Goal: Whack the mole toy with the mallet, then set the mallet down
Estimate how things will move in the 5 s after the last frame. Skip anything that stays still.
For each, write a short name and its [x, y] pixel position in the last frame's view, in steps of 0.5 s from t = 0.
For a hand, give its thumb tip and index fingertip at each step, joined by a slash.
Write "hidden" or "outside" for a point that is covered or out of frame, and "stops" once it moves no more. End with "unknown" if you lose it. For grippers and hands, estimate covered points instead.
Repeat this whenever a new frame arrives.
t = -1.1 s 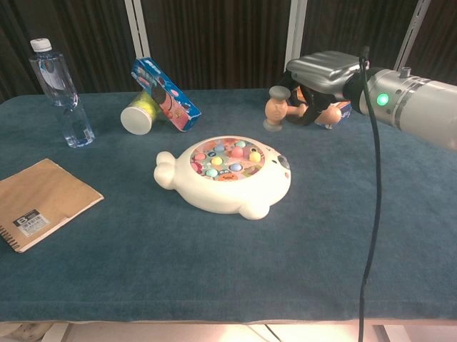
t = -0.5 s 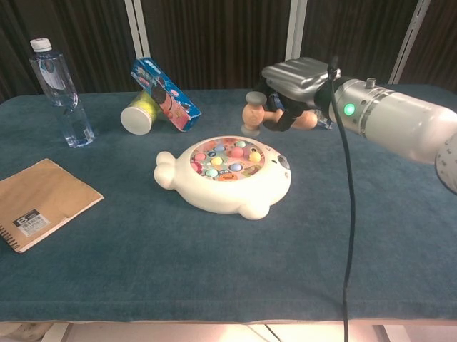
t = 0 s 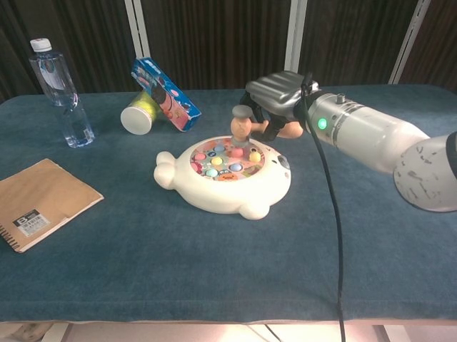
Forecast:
peach toy mallet: [262, 128] [265, 135] [280, 130] [283, 137] [300, 138] [346, 141] [371, 157] [367, 165] [368, 166] [370, 164] [374, 163]
black five-fingered robot hand: [253, 135]/[243, 112] [256, 142]/[246, 119] [270, 137]/[261, 114] [274, 144]/[264, 120] [290, 144]/[280, 121] [335, 147]/[326, 124] [361, 161]/[354, 140] [359, 170]/[353, 147] [361, 170]/[354, 147] [365, 170]/[356, 146] [368, 170]/[360, 146]

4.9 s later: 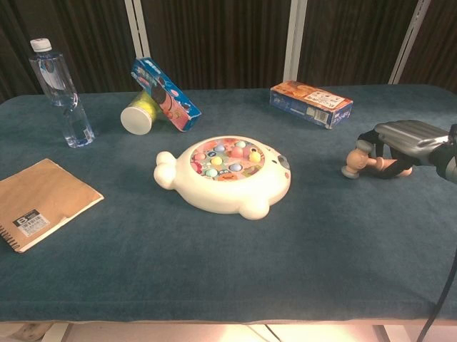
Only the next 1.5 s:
black five-fingered robot hand: [368, 170]/[360, 145] [371, 170]/[361, 148] [376, 173]/[362, 147] [389, 175]/[367, 131]

